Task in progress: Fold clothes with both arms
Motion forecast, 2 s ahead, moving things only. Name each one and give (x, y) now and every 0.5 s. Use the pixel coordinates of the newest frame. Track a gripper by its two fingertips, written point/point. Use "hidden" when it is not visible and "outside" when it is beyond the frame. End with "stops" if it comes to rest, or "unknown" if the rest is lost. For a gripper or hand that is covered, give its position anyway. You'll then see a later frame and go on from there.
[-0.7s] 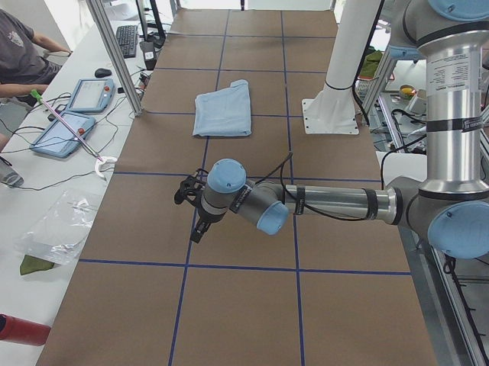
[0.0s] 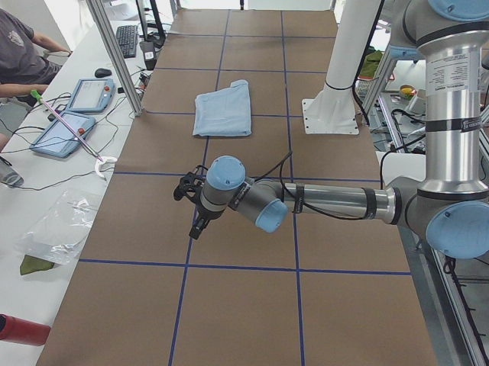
robot's left gripper: (196, 233)/(210, 211) (199, 233)/(213, 211) (201, 238)/(214, 215) (201, 250)/(213, 226) (204, 253)/(214, 229)

